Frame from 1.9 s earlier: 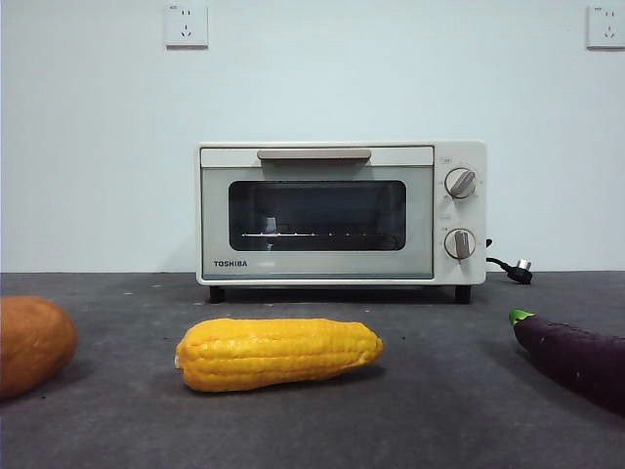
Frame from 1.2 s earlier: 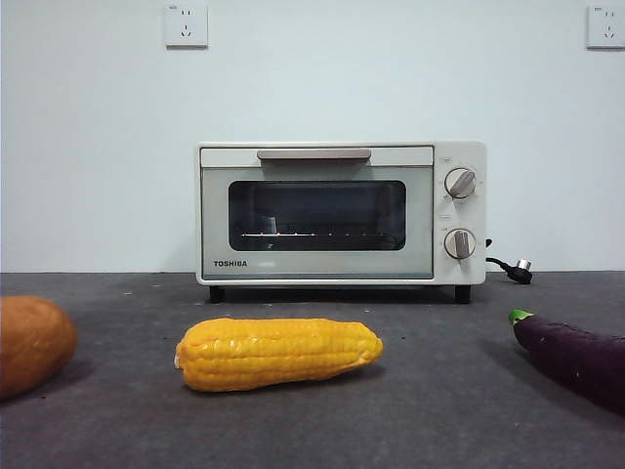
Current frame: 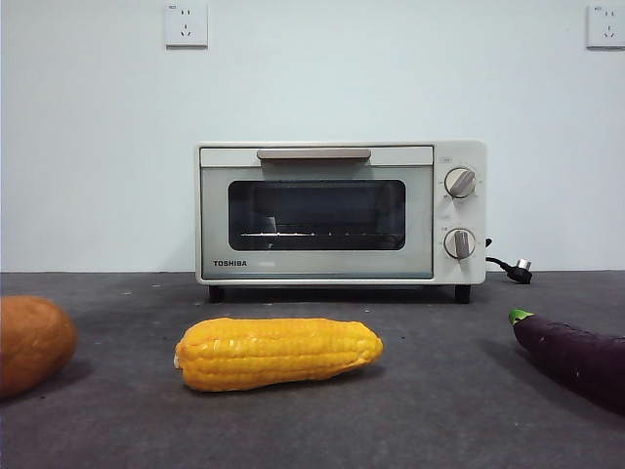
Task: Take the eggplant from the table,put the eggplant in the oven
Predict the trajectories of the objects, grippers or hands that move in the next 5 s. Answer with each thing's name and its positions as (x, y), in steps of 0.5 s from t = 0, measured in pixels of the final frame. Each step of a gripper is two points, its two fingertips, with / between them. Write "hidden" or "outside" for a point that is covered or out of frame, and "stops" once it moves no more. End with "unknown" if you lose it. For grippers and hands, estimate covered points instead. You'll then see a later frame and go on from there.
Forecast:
oven door with glass window: (316, 212) (316, 212) (316, 212) (316, 212) (316, 212) (316, 212) (316, 212) (316, 212) (316, 212) (315, 221) (314, 266)
left gripper: outside outside outside (271, 79)/(273, 75) (294, 114)/(297, 111) (299, 132)/(302, 129) (302, 146)/(304, 143) (308, 149)/(311, 146) (349, 152)/(352, 148) (401, 192)/(405, 188) (446, 201)/(450, 196)

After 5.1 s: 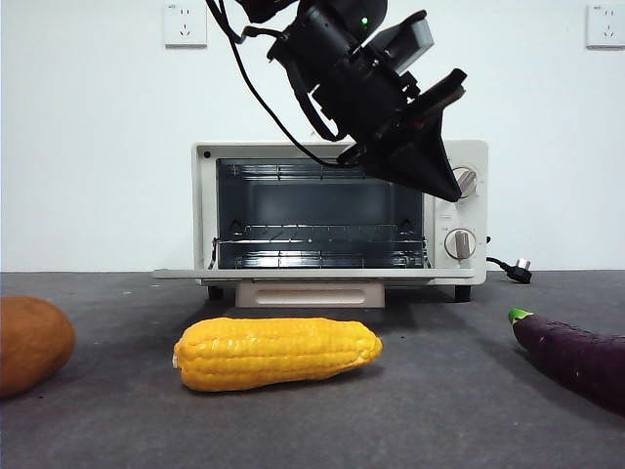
purple eggplant: (589, 364) (589, 364) (589, 364) (589, 364) (589, 364) (589, 364) (589, 364) (589, 364) (589, 364) (591, 347) (561, 237)
left gripper: (455, 200)/(459, 195) (418, 137)/(422, 133) outside outside outside outside outside outside outside outside outside
right gripper: outside outside outside outside outside outside outside (592, 290)/(623, 286) (592, 385)/(623, 378) (612, 388)/(623, 376) (569, 260)/(589, 269)

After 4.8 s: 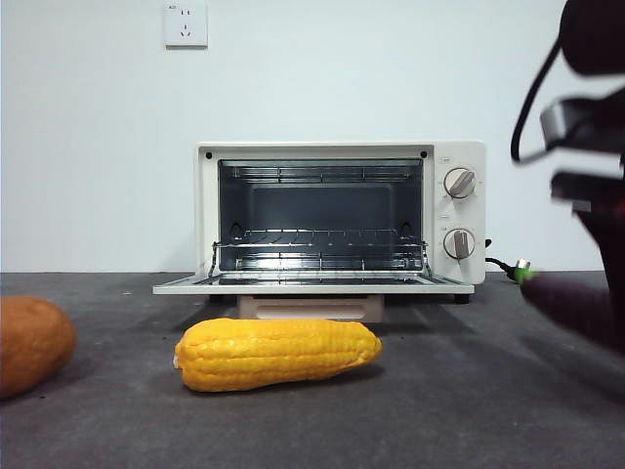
purple eggplant: (594, 315) (505, 105) (361, 148) (299, 173) (336, 188) (366, 205) (361, 223) stops
right gripper: (621, 350)/(623, 340) (479, 107)/(528, 147) (329, 142)/(369, 184) (273, 163)/(297, 198) (306, 180)/(331, 211) (331, 194)/(358, 222) (325, 169)/(360, 209) (343, 82)/(389, 121) outside outside outside

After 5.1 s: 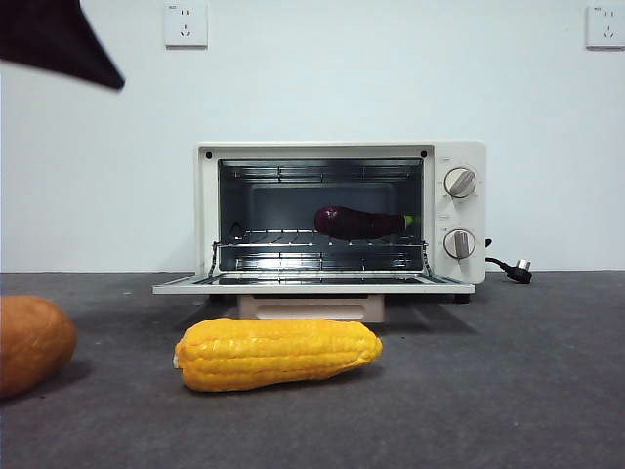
purple eggplant: (361, 223) (361, 223) (361, 223) (363, 217) (359, 212) (351, 215) stops
oven door with glass window: (314, 285) (314, 285) (314, 285) (317, 263) (317, 223) (317, 212) stops
left gripper: (119, 88)/(123, 83) (118, 232)/(122, 227) (152, 307)/(156, 302) (188, 290)/(191, 285) (207, 231)/(209, 226) (220, 166)/(222, 162) (199, 123)/(201, 119) outside outside outside outside

